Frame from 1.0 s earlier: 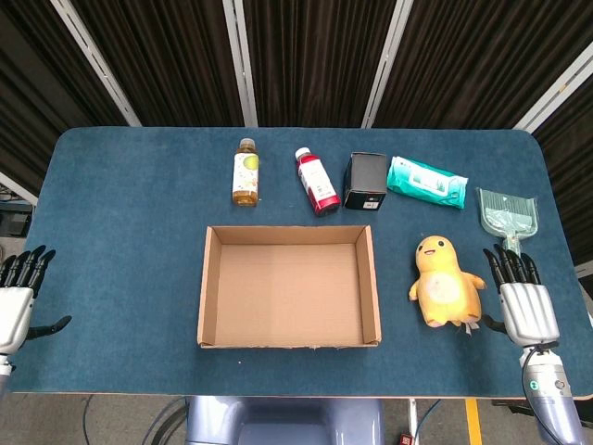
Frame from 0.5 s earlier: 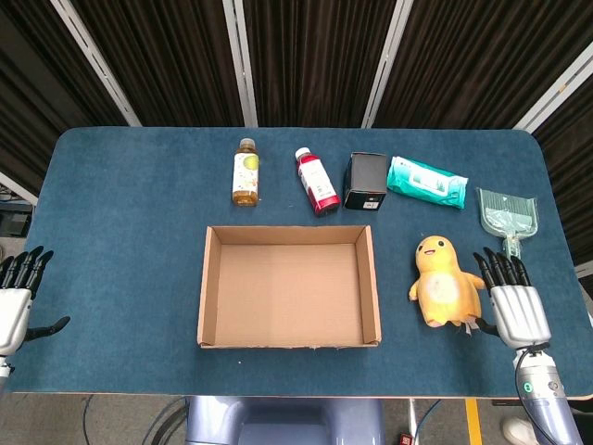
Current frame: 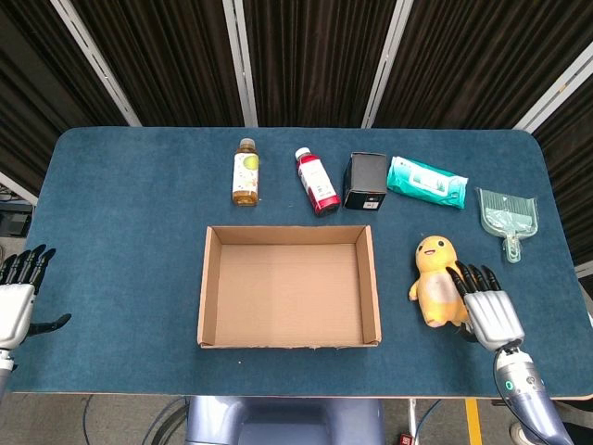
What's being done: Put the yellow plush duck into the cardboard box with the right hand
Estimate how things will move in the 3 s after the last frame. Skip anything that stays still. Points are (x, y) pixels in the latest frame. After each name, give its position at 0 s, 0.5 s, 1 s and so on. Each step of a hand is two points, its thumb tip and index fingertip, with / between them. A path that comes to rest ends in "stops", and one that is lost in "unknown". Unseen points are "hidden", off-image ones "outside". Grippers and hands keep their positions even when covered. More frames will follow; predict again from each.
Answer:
yellow plush duck: (444, 283) (439, 278) (441, 278) (422, 270) (336, 286) (290, 284) (277, 283)
right robot hand: (460, 324)/(447, 268) (451, 307)/(433, 263) (452, 306)/(434, 267) (435, 305)/(411, 261) (340, 319)/(320, 280) (313, 318)/(284, 269) (418, 300)/(396, 234)

